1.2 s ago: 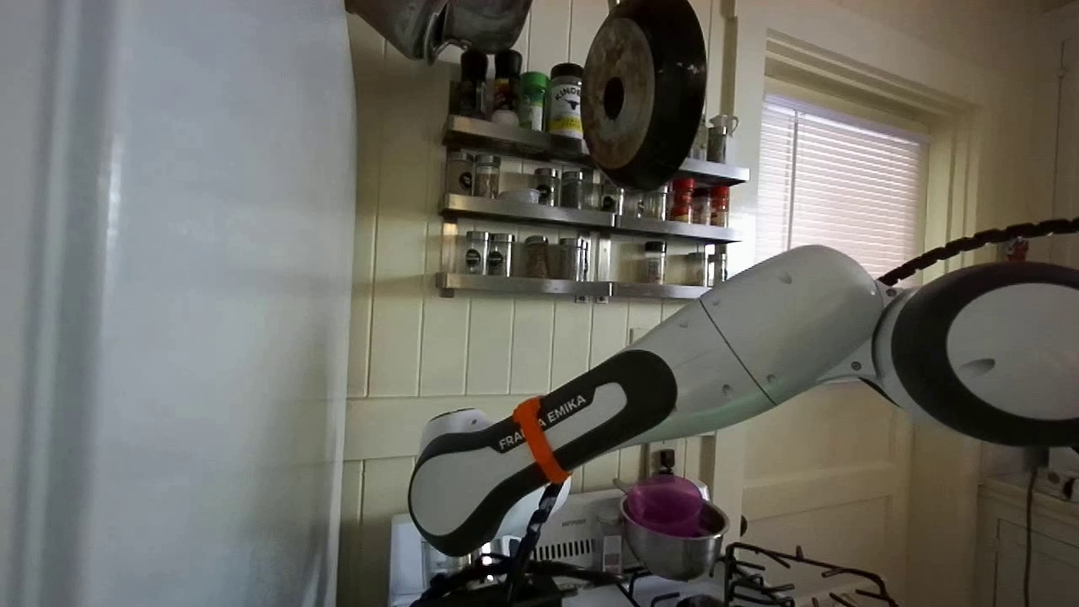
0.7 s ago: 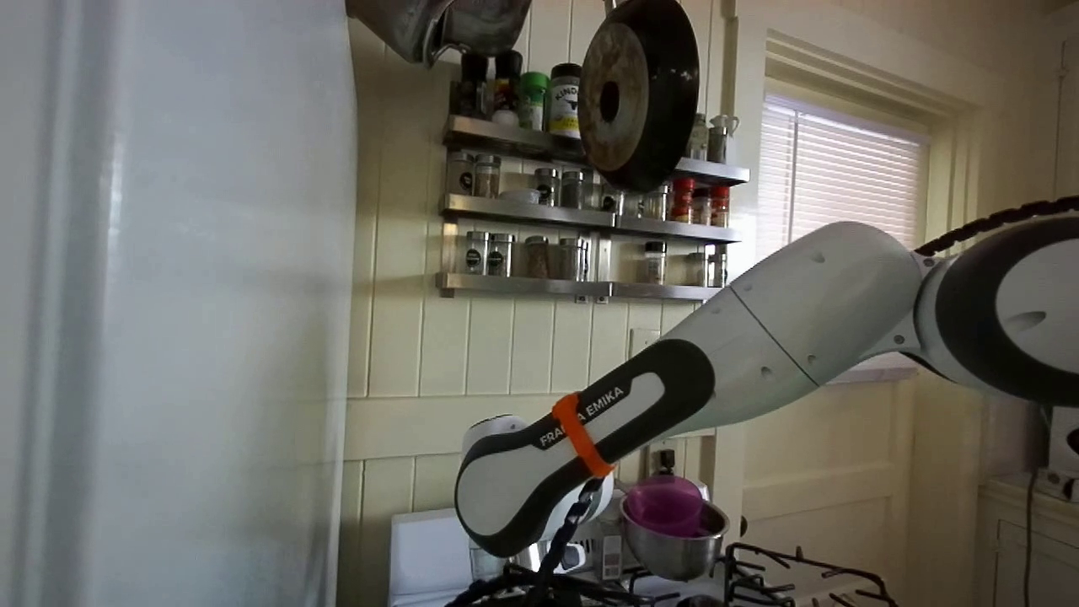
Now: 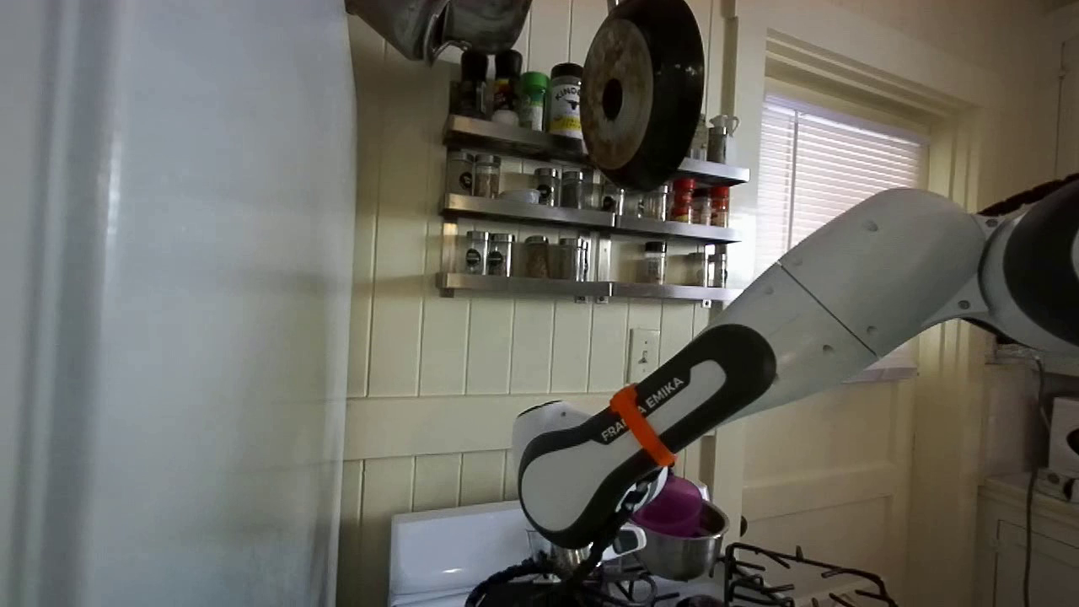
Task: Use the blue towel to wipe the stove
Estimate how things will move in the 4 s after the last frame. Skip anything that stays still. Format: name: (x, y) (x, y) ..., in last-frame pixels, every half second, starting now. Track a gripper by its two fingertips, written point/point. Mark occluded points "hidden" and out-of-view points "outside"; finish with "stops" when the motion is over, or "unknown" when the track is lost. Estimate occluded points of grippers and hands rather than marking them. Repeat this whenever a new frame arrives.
blue towel: hidden hidden (649, 598) (742, 580) (869, 559) (903, 555) (846, 552) (830, 573) (816, 590)
gripper: outside outside outside (726, 569)/(724, 568) (842, 543)/(839, 541) (881, 537)/(878, 536) (821, 550)/(818, 549) (832, 599)/(793, 573) (840, 576)/(763, 535)

